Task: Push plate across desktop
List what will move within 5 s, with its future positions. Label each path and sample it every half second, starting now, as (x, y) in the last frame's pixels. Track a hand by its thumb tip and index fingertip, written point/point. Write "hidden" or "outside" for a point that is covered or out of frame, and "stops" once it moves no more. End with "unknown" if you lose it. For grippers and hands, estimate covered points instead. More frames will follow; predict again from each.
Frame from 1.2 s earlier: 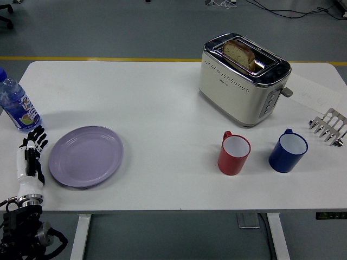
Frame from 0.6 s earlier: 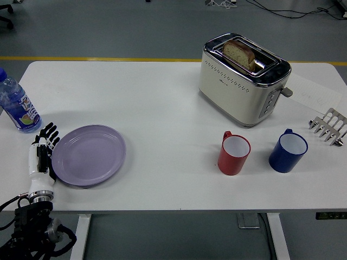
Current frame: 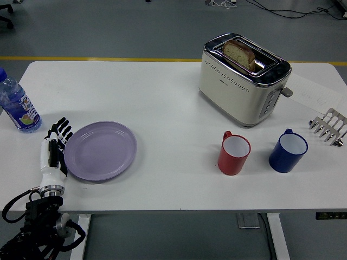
purple plate: (100, 151) (117, 149) (127, 151) (138, 153) (146, 153) (147, 153) (147, 153) (153, 155) (166, 162) (172, 166) (174, 167)
black and white robot hand: (55, 126)/(65, 118) (72, 123)/(82, 116) (83, 123)/(94, 116) (96, 122)/(107, 116) (109, 122)/(122, 116) (115, 120)/(128, 114) (99, 124)/(111, 118) (109, 127)/(121, 123) (127, 130)/(139, 126) (130, 128)/(143, 124) (107, 120)/(120, 115)

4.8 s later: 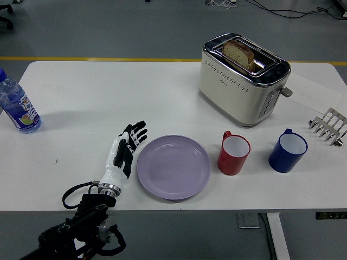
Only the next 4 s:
black and white robot hand: (130, 126)/(143, 122) (72, 111)/(86, 105) (28, 113)/(45, 104) (15, 123)/(33, 114) (17, 127)/(34, 118) stops

